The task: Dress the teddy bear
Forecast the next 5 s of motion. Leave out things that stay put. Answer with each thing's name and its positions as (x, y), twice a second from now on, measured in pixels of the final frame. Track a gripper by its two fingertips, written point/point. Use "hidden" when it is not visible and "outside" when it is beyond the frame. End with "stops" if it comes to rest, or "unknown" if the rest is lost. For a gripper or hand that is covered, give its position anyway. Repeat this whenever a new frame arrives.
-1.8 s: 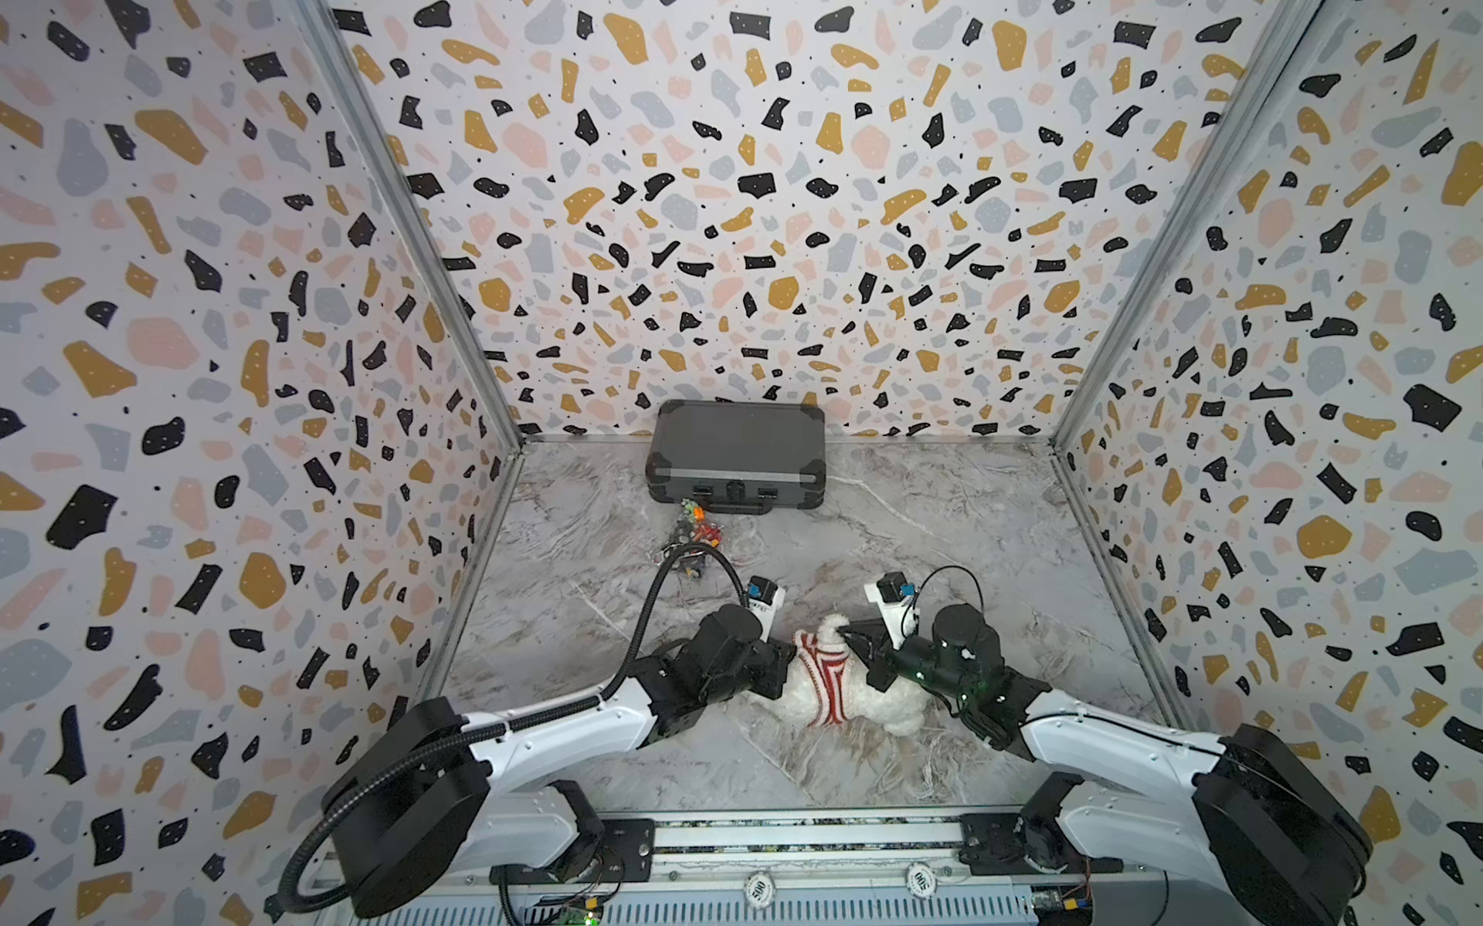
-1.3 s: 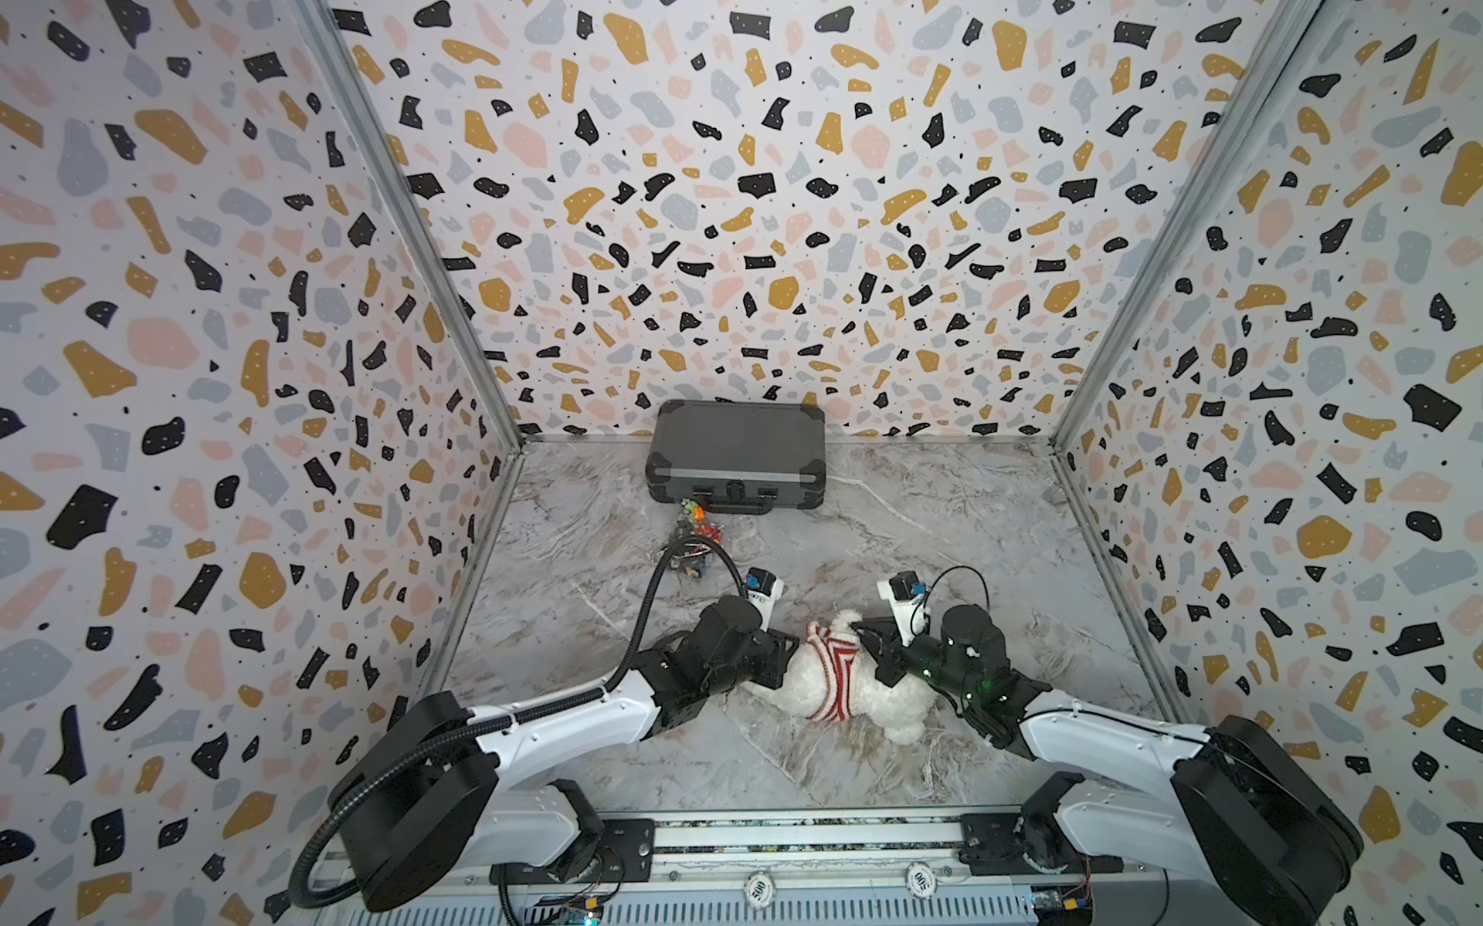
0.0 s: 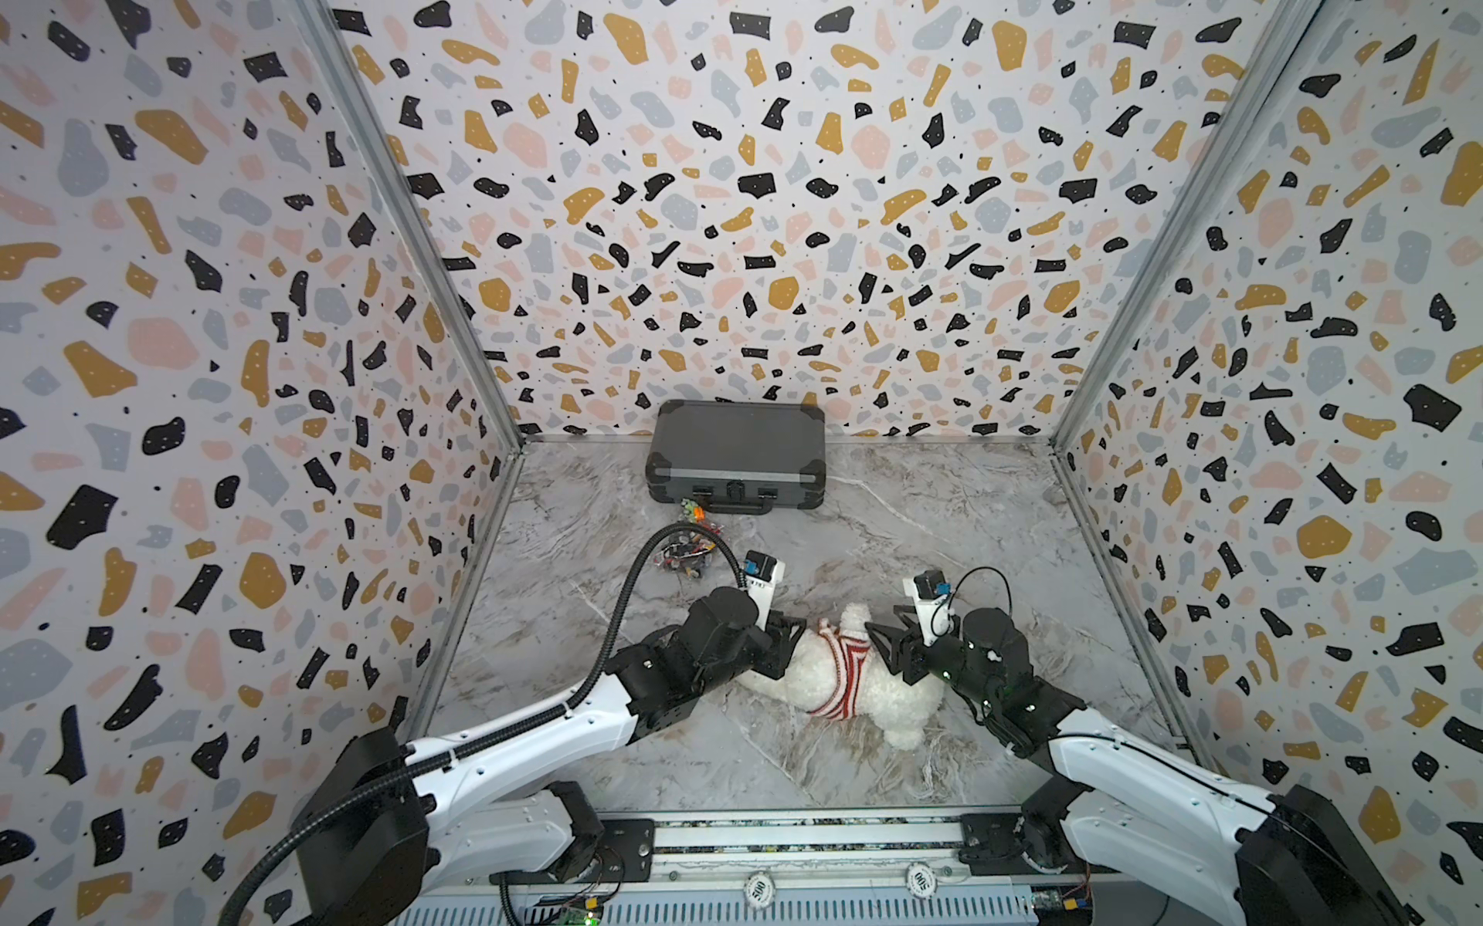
robot's left gripper: (785, 617)/(805, 625) (799, 629)/(817, 637) (807, 633)/(823, 640) (803, 621)/(823, 629) (829, 623)/(850, 633) (838, 633)/(851, 639) (849, 644)/(852, 646) (846, 643)/(847, 643) (833, 647)/(834, 647) (818, 651)/(819, 651) (791, 647)/(791, 647)
robot's right gripper: (865, 627)/(892, 611) (872, 628)/(900, 611) (879, 643)/(909, 625) (876, 651)/(906, 638) (878, 648)/(905, 637) (878, 647)/(905, 637) (879, 647)/(905, 637) (880, 647)/(904, 637) (867, 658)/(895, 643) (855, 668)/(883, 651) (865, 660)/(877, 653)

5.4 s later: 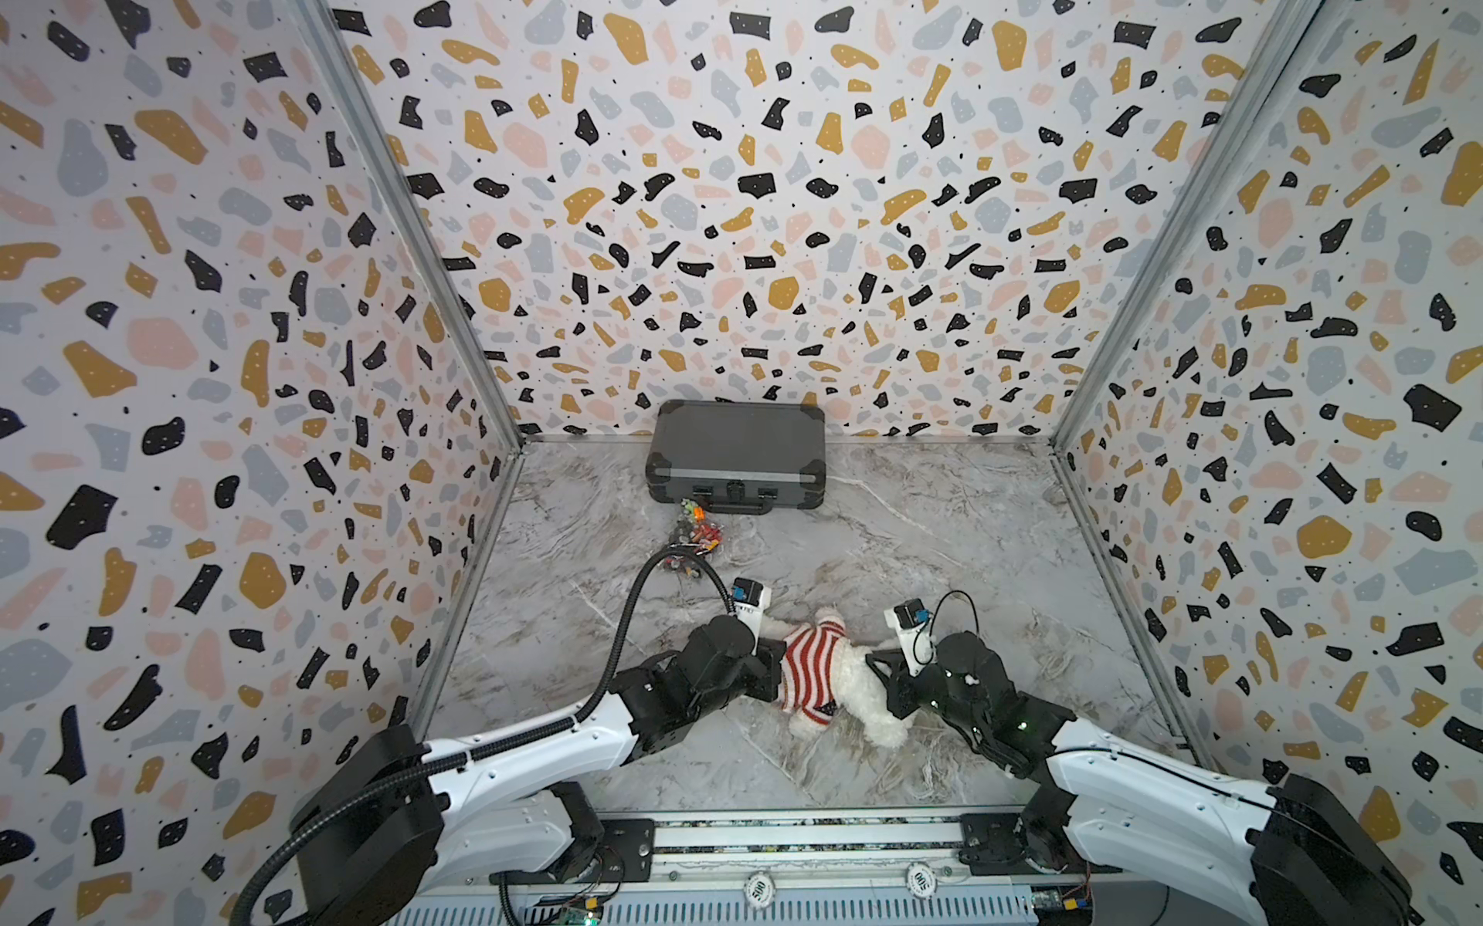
robot's left gripper: (783, 645)/(783, 646) (778, 650)/(790, 653) (784, 684)/(795, 688) (793, 693)/(793, 693) (770, 680)/(770, 680) (768, 680)/(768, 680) (768, 670)/(785, 676) (773, 657)/(783, 660) (765, 651)/(778, 654) stops

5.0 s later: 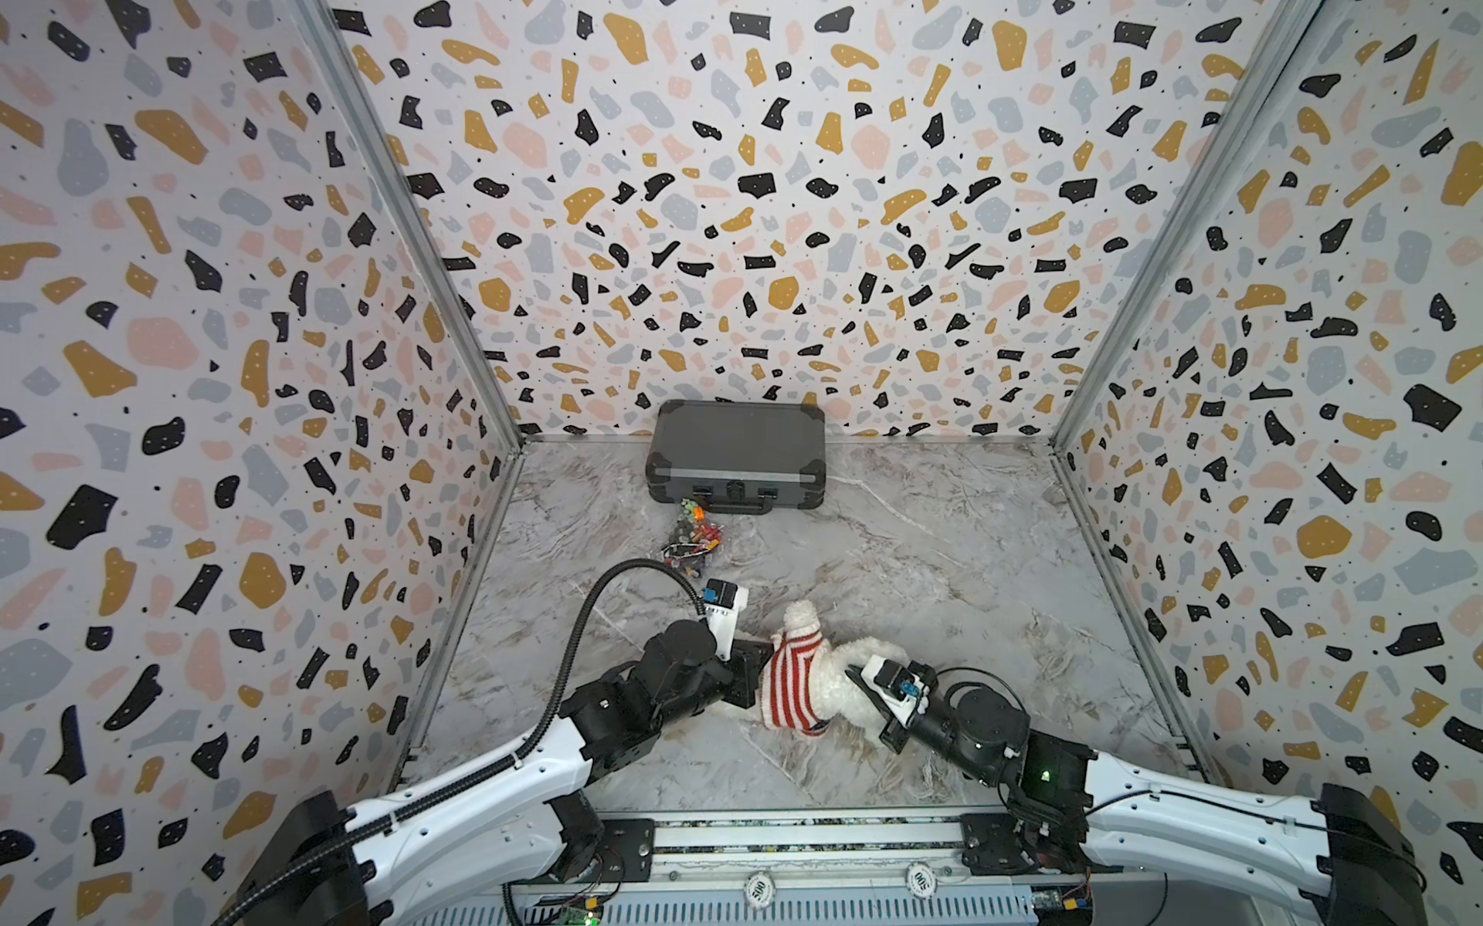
red and white striped sweater: (790, 683) (786, 678) (790, 683) (810, 663) (813, 660) (812, 658) (810, 656) (808, 655) (806, 655) stops
robot's left gripper: (771, 648)/(771, 648) (741, 635)/(742, 635) (749, 642)/(754, 643) (761, 672)/(776, 678) (780, 684)/(790, 688) (785, 684)/(797, 688) (787, 682)/(787, 682) (758, 664)/(758, 664) (764, 672)/(765, 672) (759, 656)/(773, 660) (767, 636)/(776, 638)
robot's right gripper: (847, 672)/(849, 669) (853, 670)/(855, 667) (852, 671)/(854, 668) (866, 654)/(868, 652) (871, 647)/(873, 646) (872, 647)/(874, 645) (872, 646)/(874, 645) (874, 644)/(876, 643) (870, 647)/(872, 645) (862, 650)/(864, 648) (854, 651)/(856, 648)

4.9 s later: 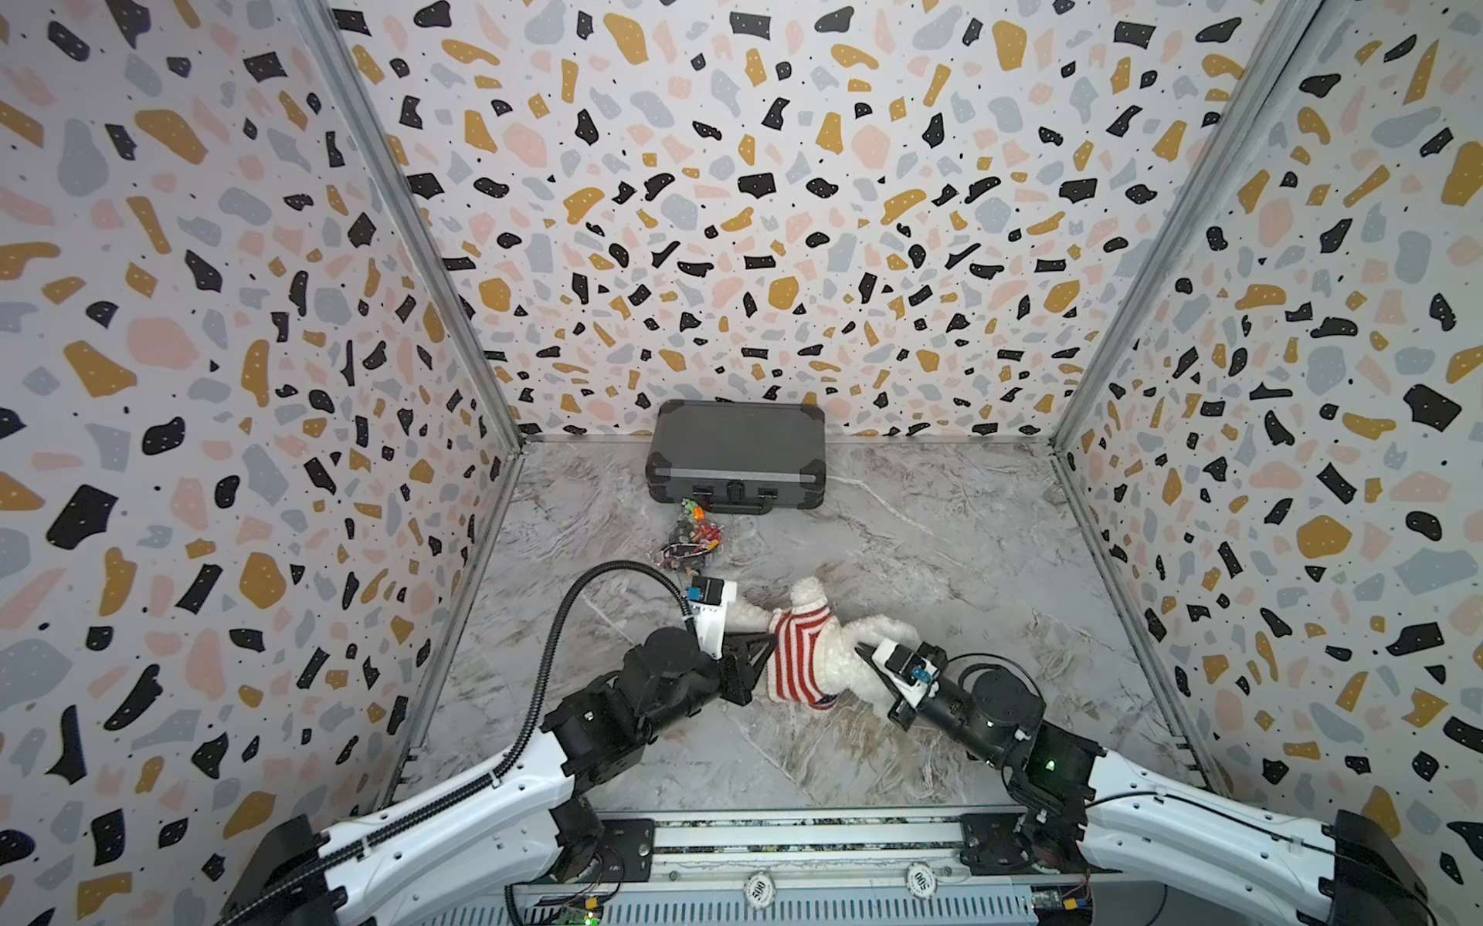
robot's left gripper: (766, 637)/(775, 639) (756, 630)/(767, 632) (758, 634)/(768, 636) (763, 636)/(764, 636) (744, 633)/(744, 633) (740, 634)/(741, 634) (747, 643)/(758, 645) (748, 620)/(774, 627) (771, 620)/(794, 627) (786, 617)/(798, 620) (786, 613)/(787, 614)
robot's right gripper: (856, 649)/(858, 647) (849, 659)/(850, 656) (847, 663)/(848, 661) (848, 663)/(849, 661) (850, 660)/(852, 658) (850, 660)/(852, 658) (849, 662)/(850, 659) (843, 670)/(844, 667) stops

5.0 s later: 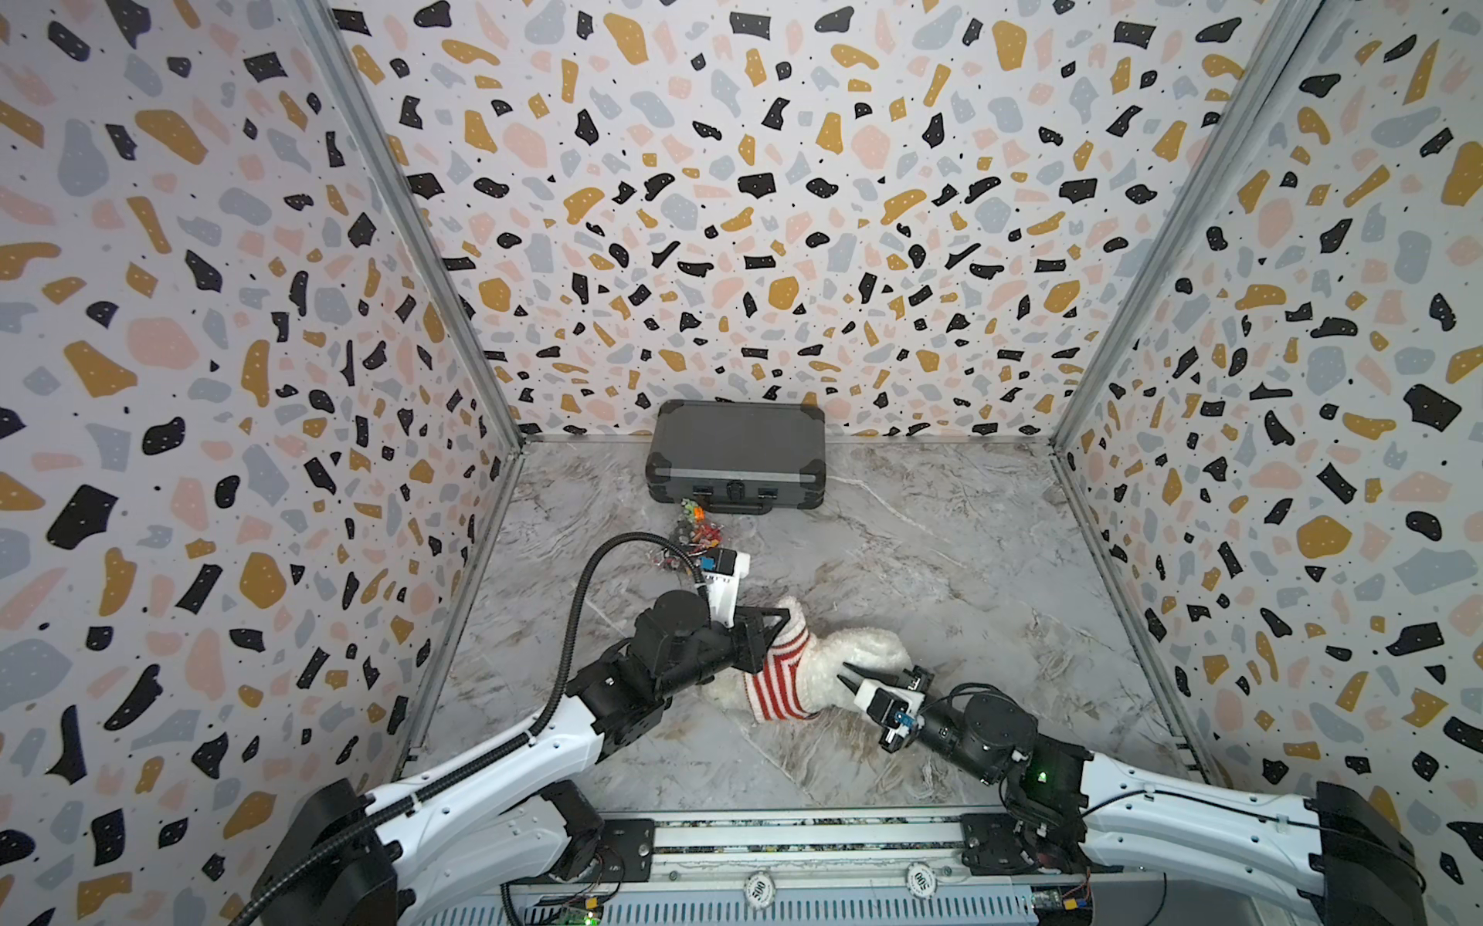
white teddy bear: (797, 669) (753, 637) (735, 586) (746, 613) (762, 641) (771, 651) (776, 661) (776, 662) (781, 674) stops
red and white striped sweater: (779, 676) (738, 633) (730, 590) (739, 623) (765, 646) (776, 655) (774, 661) (774, 664) (781, 678) stops
robot's left gripper: (786, 613)/(787, 614) (754, 592)/(755, 592) (738, 546)/(740, 546) (763, 587)/(764, 587) (777, 653)/(790, 656) (780, 673)/(805, 682) (744, 627)/(768, 631) (748, 650)/(770, 657) (756, 687)/(772, 692) (762, 698)/(776, 703) (768, 700)/(780, 704)
robot's right gripper: (838, 678)/(843, 667) (836, 680)/(848, 657) (844, 667)/(858, 645) (869, 631)/(886, 614) (872, 628)/(889, 613) (868, 635)/(884, 618) (858, 647)/(875, 626) (846, 652)/(869, 624) (832, 653)/(853, 621) (834, 639)/(859, 611) (826, 645)/(848, 618)

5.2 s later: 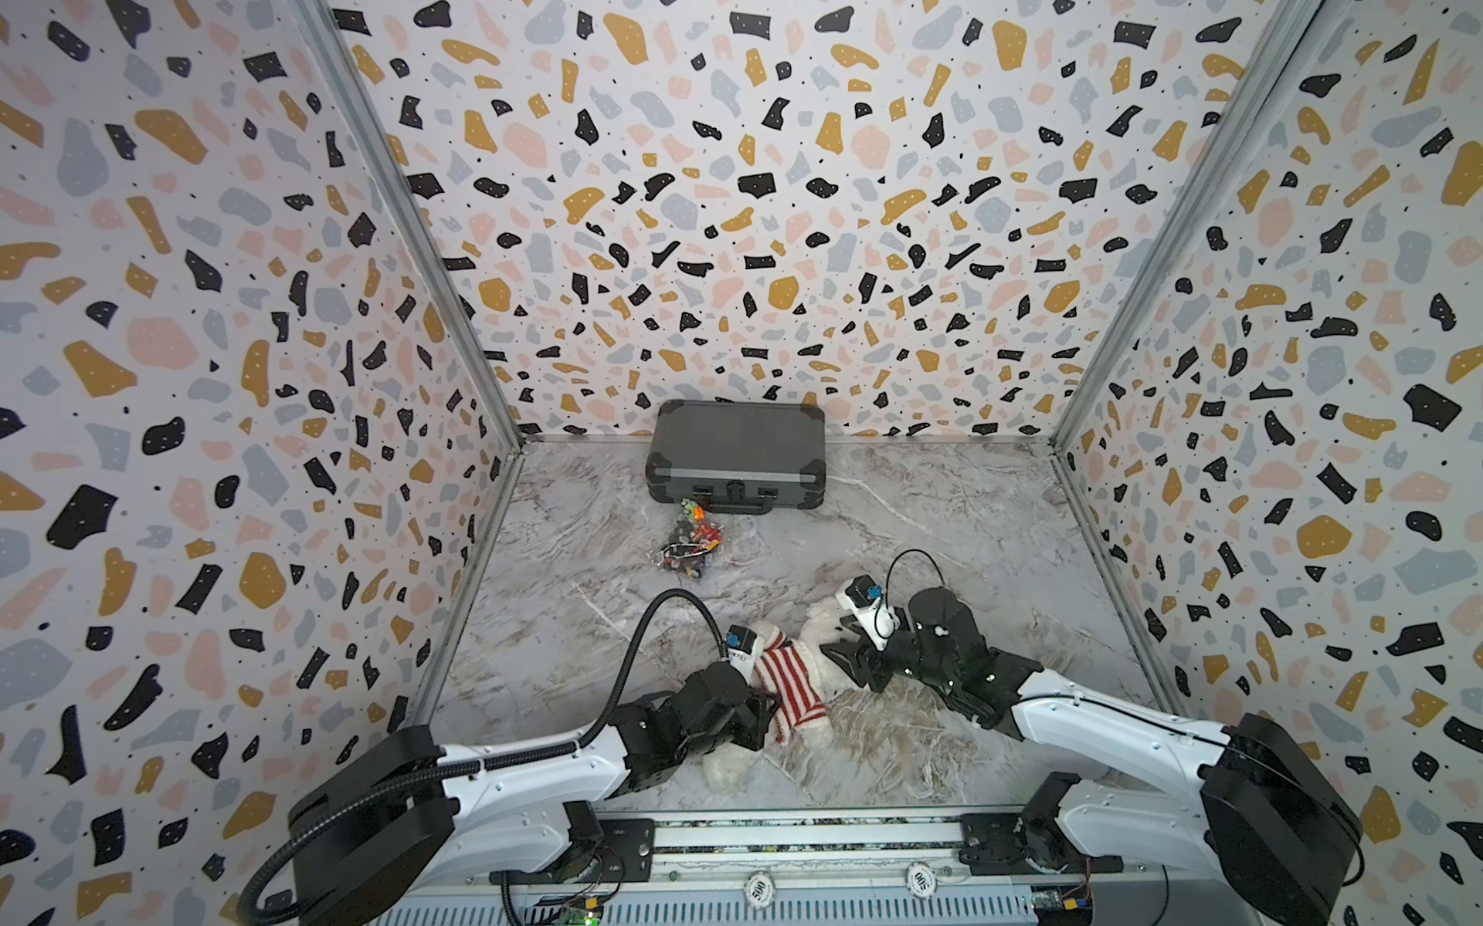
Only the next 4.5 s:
robot's left gripper: (769, 700)/(780, 704) (770, 699)/(781, 703) (756, 670)/(781, 675) (763, 652)/(780, 656) (759, 680)/(765, 682) (767, 670)/(786, 671) (767, 680)/(786, 680) (791, 698)/(804, 699) (785, 707)/(786, 707) (785, 710)/(786, 710)

